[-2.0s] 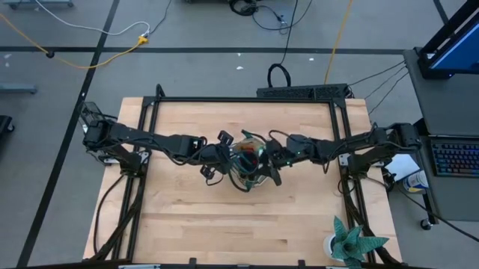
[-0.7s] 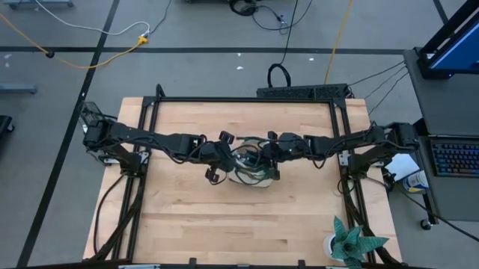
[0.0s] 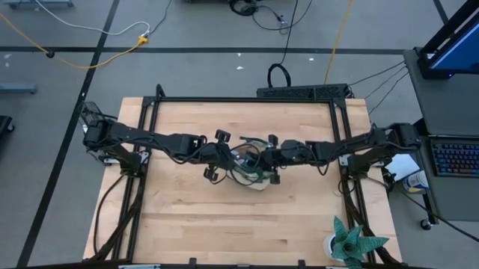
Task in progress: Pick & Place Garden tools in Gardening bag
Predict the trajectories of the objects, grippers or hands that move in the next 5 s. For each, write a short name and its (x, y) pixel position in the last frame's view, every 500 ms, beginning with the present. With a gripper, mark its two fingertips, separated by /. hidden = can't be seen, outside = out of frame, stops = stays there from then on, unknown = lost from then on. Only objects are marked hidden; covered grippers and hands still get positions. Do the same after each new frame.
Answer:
robot's left gripper: (230, 153)/(230, 154) (229, 154)/(228, 159) (228, 154)/(227, 159) (242, 163)/(240, 168) (246, 163)/(244, 168) (248, 168)/(248, 168) (247, 160)/(247, 161) (220, 149)/(220, 151) (226, 149)/(225, 154) (232, 150)/(231, 151) (237, 154)/(237, 155)
robot's right gripper: (253, 165)/(253, 160) (254, 173)/(254, 163) (256, 178)/(256, 168) (260, 188)/(259, 179) (262, 188)/(260, 179) (261, 182)/(260, 173) stops

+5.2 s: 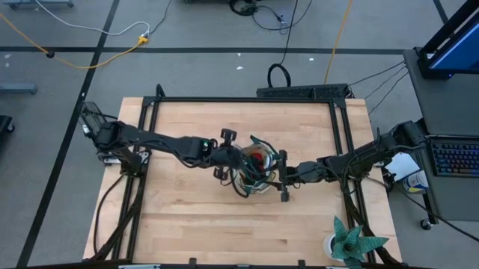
beige and green gardening bag: (254, 168) (254, 168) (254, 168) (254, 168) (254, 167) (254, 167) (254, 167) (252, 165) (249, 158) stops
robot's left gripper: (236, 151)/(236, 152) (236, 158)/(237, 162) (232, 152)/(234, 157) (234, 152)/(235, 153) (234, 150)/(234, 153) (233, 147)/(236, 153) (234, 151)/(235, 156) (232, 148)/(233, 149) (234, 142)/(234, 142) (238, 140)/(238, 140) (241, 140)/(241, 141)
robot's right gripper: (261, 181)/(261, 172) (262, 181)/(262, 172) (262, 182)/(262, 172) (261, 181)/(261, 172) (258, 177)/(258, 167) (257, 177)/(257, 168) (257, 177)/(258, 168) (257, 177)/(257, 168) (258, 178)/(258, 169) (253, 160)/(255, 151) (245, 158)/(245, 154)

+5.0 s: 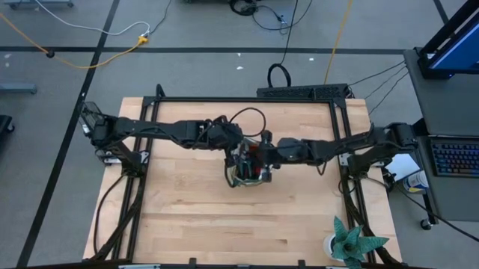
robot's left gripper: (241, 140)/(241, 141) (241, 137)/(241, 137) (241, 132)/(241, 132) (232, 136)/(233, 138) (224, 132)/(224, 133) (195, 134)/(196, 136) (181, 144)/(181, 144) (179, 147)/(179, 147) (186, 151)/(186, 152) stops
robot's right gripper: (245, 158)/(245, 154) (244, 153)/(244, 153) (246, 154)/(246, 153) (250, 152)/(251, 151) (261, 156)/(260, 154) (291, 150)/(291, 150) (305, 150)/(305, 150) (311, 151)/(311, 151) (308, 157)/(308, 157) (304, 160)/(304, 159) (303, 161)/(303, 161)

